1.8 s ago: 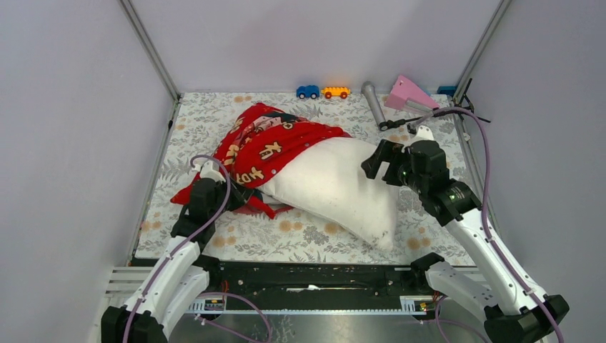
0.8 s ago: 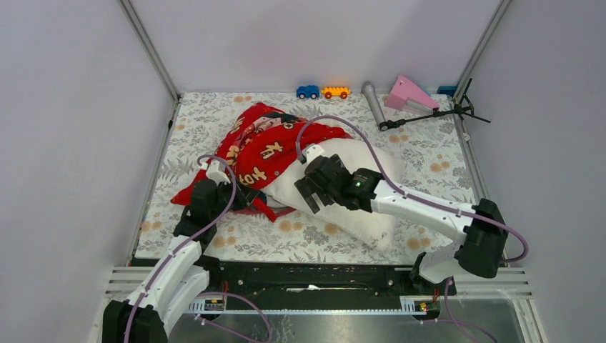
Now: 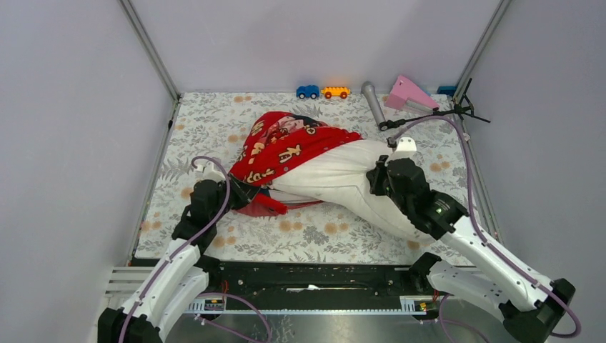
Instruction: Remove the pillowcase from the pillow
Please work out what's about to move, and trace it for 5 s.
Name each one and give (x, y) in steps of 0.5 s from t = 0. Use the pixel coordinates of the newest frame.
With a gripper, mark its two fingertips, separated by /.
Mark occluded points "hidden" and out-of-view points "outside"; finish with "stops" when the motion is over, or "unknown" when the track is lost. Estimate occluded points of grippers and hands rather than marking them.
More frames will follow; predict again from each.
white pillow: (336, 176) (337, 178) (341, 177) (345, 177) (345, 177) (345, 174) (345, 171) (349, 180) (351, 184) (354, 185) (358, 187)
red patterned pillowcase: (284, 157) (282, 159) (277, 162) (282, 171) (284, 173) (281, 180) (278, 187) (274, 188) (273, 188) (275, 189) (281, 193)
robot's left gripper: (255, 187)/(256, 186) (248, 189)/(251, 188) (222, 173)/(244, 163) (254, 168)/(283, 167) (275, 167)/(305, 171) (246, 172)/(265, 164) (253, 173)/(255, 171) (251, 175)/(254, 174) (256, 176)/(258, 175) (257, 176)/(259, 175) (266, 179)/(268, 178)
robot's right gripper: (371, 172)/(371, 172) (372, 176)/(372, 176) (369, 172)/(369, 172) (367, 175)/(367, 175) (367, 175)/(367, 175) (382, 173)/(382, 173) (386, 175)/(386, 175) (361, 174)/(388, 170) (308, 188)/(332, 172) (307, 189)/(325, 177) (339, 175)/(339, 175)

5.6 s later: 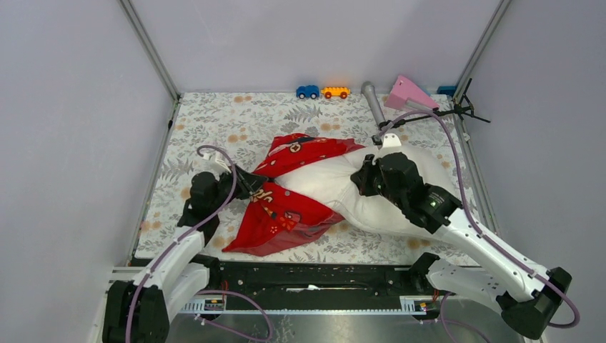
white pillow: (364, 189) (365, 188) (367, 187) (384, 180) (403, 180) (393, 187) (369, 175) (347, 163) (343, 165) (339, 165) (329, 163)
red patterned pillowcase: (289, 197) (288, 198) (277, 203) (259, 203) (263, 201) (263, 199) (263, 180) (257, 153) (248, 156) (247, 155) (238, 154)
robot's left gripper: (262, 177)/(264, 177) (253, 177)/(255, 176) (242, 181)/(244, 178) (201, 201)/(202, 197) (217, 188)/(219, 185) (238, 182)/(239, 180) (250, 128)/(252, 126) (249, 127)/(269, 114) (217, 157)/(240, 146) (204, 182)/(227, 169) (201, 183)/(225, 170)
robot's right gripper: (356, 174)/(356, 174) (366, 174)/(366, 174) (371, 174)/(371, 174) (423, 158)/(423, 158) (386, 169)/(386, 169) (367, 168)/(367, 168) (345, 132)/(345, 132) (317, 117)/(344, 114) (359, 148)/(387, 147) (408, 150)/(436, 161) (344, 159)/(371, 159)

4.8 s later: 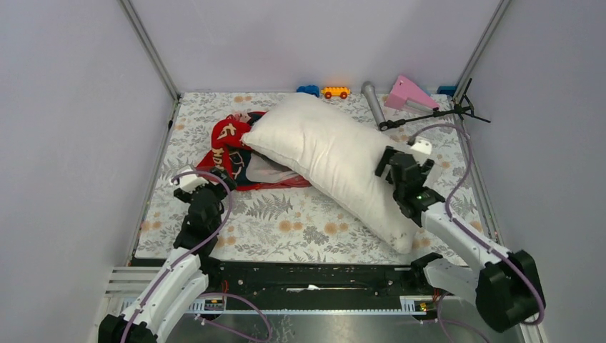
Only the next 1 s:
white pillow: (337, 165) (318, 159) (299, 154)
red patterned pillowcase: (246, 155) (226, 151) (206, 147)
robot's right gripper: (383, 163)/(409, 171) (365, 145)/(394, 146) (394, 174)/(422, 177)

